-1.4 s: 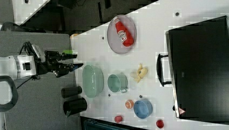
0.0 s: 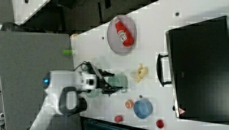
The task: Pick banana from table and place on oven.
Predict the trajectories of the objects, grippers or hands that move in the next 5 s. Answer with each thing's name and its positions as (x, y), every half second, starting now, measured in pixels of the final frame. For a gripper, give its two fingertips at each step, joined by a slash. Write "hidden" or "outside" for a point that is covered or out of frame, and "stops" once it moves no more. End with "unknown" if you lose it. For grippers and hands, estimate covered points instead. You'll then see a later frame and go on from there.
yellow plush peeled banana: (140, 73) (140, 73) (140, 73) (139, 73) (135, 72) (112, 70) (106, 63) (115, 59) (156, 67) (198, 74) (203, 75)
black robot gripper: (123, 88)/(114, 75) (130, 86)/(122, 75) (137, 85)/(130, 74) (140, 82)/(134, 75) (135, 79)/(132, 75) (112, 79)/(108, 75) (107, 73)/(101, 69) (116, 71)/(109, 66) (154, 78)/(147, 75) (192, 85)/(186, 84) (160, 86)/(146, 76)

